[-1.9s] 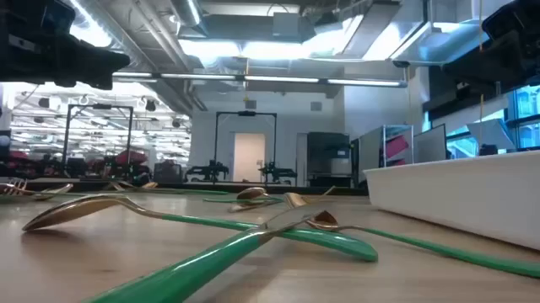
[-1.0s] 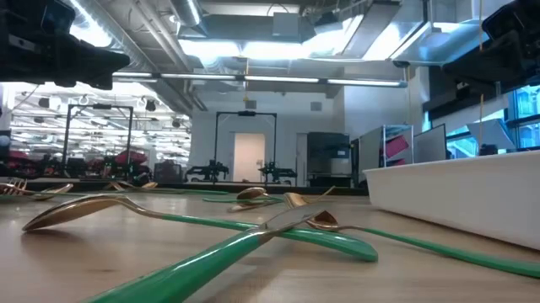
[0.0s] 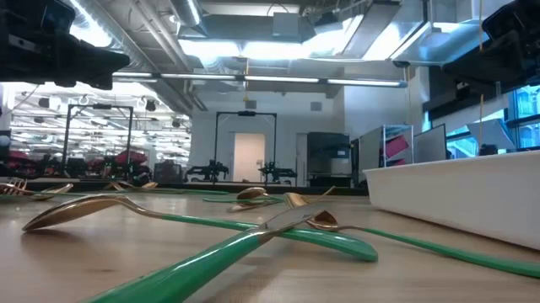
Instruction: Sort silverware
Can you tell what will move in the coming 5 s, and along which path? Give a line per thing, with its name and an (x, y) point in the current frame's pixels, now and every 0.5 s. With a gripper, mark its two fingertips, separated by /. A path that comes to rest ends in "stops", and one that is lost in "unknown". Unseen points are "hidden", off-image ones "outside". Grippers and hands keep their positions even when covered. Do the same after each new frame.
green-handled gold spoon: (263, 196) (263, 196) (263, 196) (263, 196) (263, 196) (263, 196) (268, 196) (282, 200) (280, 170) (376, 61) (465, 12)
robot's right gripper: (444, 70)/(442, 72) (445, 6)/(443, 8) outside (314, 57)/(314, 63) (264, 101)/(276, 110) (256, 163)/(273, 163) (270, 197)/(283, 196) (273, 204)/(283, 203) (281, 191)/(282, 191) (340, 55)/(340, 55) (509, 25)/(509, 26)

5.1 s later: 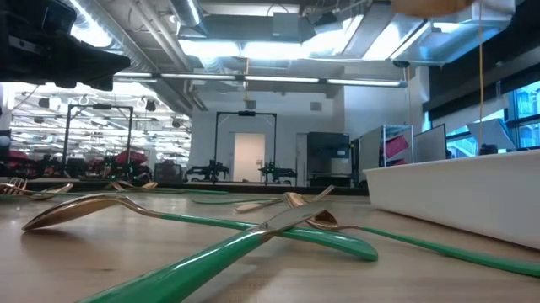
green-handled gold spoon: (481, 7) (496, 5) hidden hidden hidden (506, 95) (410, 3) (349, 4) (319, 6) (309, 9) (299, 11)
robot's left gripper: (127, 65)/(127, 65) (127, 65)/(127, 65) (127, 66)/(127, 66) (127, 66)/(127, 66) (127, 66)/(127, 66) (127, 66)/(127, 66) outside outside outside outside outside
robot's right gripper: (504, 39)/(504, 40) (521, 6)/(521, 8) outside outside outside outside outside outside outside outside outside

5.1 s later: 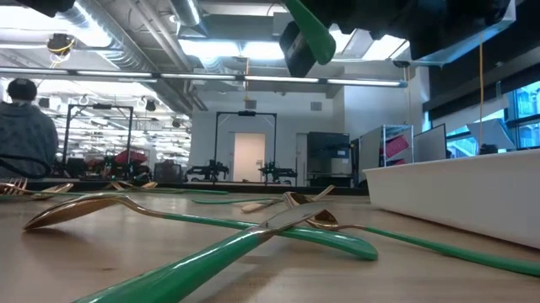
green-handled gold spoon: (297, 12) (292, 43) (277, 81) (285, 76) (283, 74) (367, 59) (456, 76) (468, 148) hidden hidden hidden
robot's left gripper: outside outside outside (259, 0)/outside (259, 5)/(259, 2) (247, 64)/(247, 56) (181, 84)/(186, 93) (154, 79)/(160, 82) (149, 87)/(154, 92) stops
robot's right gripper: outside (242, 9)/(241, 13) (250, 84)/(253, 111) (267, 78)/(273, 86) (272, 79)/(273, 79) (370, 69)/(370, 69) (527, 82)/(527, 82) (514, 156)/(514, 156) (528, 174)/(528, 174) (527, 194)/(527, 194) (517, 191)/(536, 196)

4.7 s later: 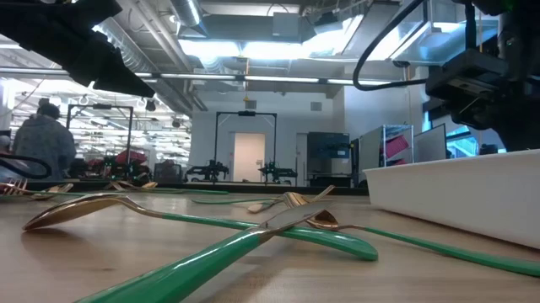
green-handled gold spoon: (397, 237) (397, 237) (397, 237) (397, 237) (397, 236) (397, 234) (343, 185) (323, 129) (384, 125) (466, 144) hidden
green-handled gold spoon: (199, 221) (199, 221) (199, 221) (199, 221) (199, 221) (199, 221) (199, 221) (194, 220) (189, 219) stops
green-handled gold knife: (218, 257) (218, 257) (218, 257) (218, 257) (218, 257) (218, 257) (194, 240) (179, 233) (192, 242) (213, 252) (221, 257)
robot's left gripper: (149, 87)/(154, 91) (150, 86)/(155, 90) (167, 67)/(170, 66) (175, 54)/(173, 47) (171, 64)/(169, 59) (170, 66)/(168, 60) (170, 65)/(168, 60) (168, 66)/(165, 61) (166, 71)/(163, 66) (159, 75)/(155, 69) (161, 71)/(157, 65)
robot's right gripper: (524, 193)/(527, 194) (512, 166)/(538, 175) (370, 41)/(379, 65) (275, 15)/(279, 57) (331, 194)/(355, 203) (335, 232)/(350, 233) (304, 177)/(305, 178) (297, 114)/(298, 114) (370, 83)/(370, 83) (463, 121)/(463, 121) (498, 182)/(498, 182)

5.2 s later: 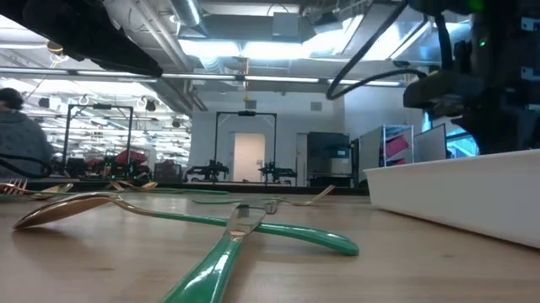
green-handled gold spoon: (186, 219) (186, 219) (186, 219) (186, 219) (186, 219) (186, 219) (165, 183) (195, 115) (218, 87) (348, 24) (372, 12)
green-handled gold knife: (221, 257) (221, 257) (221, 257) (221, 257) (221, 257) (221, 257) (194, 250) (192, 261) stops
green-handled gold knife: (273, 205) (273, 205) (273, 205) (275, 205) (276, 205) (278, 205) (279, 205) (281, 205) stops
robot's left gripper: (161, 71)/(157, 65) (161, 71)/(157, 65) (161, 72)/(157, 66) (137, 56)/(116, 49) (119, 71)/(97, 61) (123, 62)/(100, 50) (116, 49)/(99, 44) (104, 32)/(87, 28) (136, 52)/(122, 47) outside outside
robot's right gripper: (495, 195)/(496, 195) (473, 200)/(480, 200) (391, 135)/(409, 141) (164, 39)/(177, 64) (114, 147)/(139, 156) (139, 228)/(155, 225) (133, 188)/(135, 188) (172, 106)/(174, 106) (200, 116)/(202, 118) outside outside

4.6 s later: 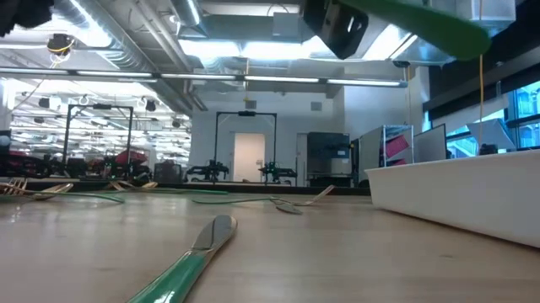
green-handled gold spoon: (380, 8) (370, 13) (361, 18) (318, 74) (274, 143) (268, 133) (269, 132) (272, 129) (287, 129) (380, 80) (455, 121)
robot's left gripper: outside outside outside outside (219, 85)/(219, 85) (217, 101)/(217, 100) (217, 101)/(217, 101) (217, 101)/(217, 101) (216, 103)/(217, 100) (178, 125)/(178, 120) (171, 128)/(169, 124)
robot's right gripper: outside outside outside (225, 29)/(227, 44) (292, 104)/(299, 110) (260, 50)/(270, 52) (227, 121)/(245, 117) (237, 118)/(241, 117) (240, 127)/(240, 127) (315, 83)/(315, 83) (491, 119)/(491, 119)

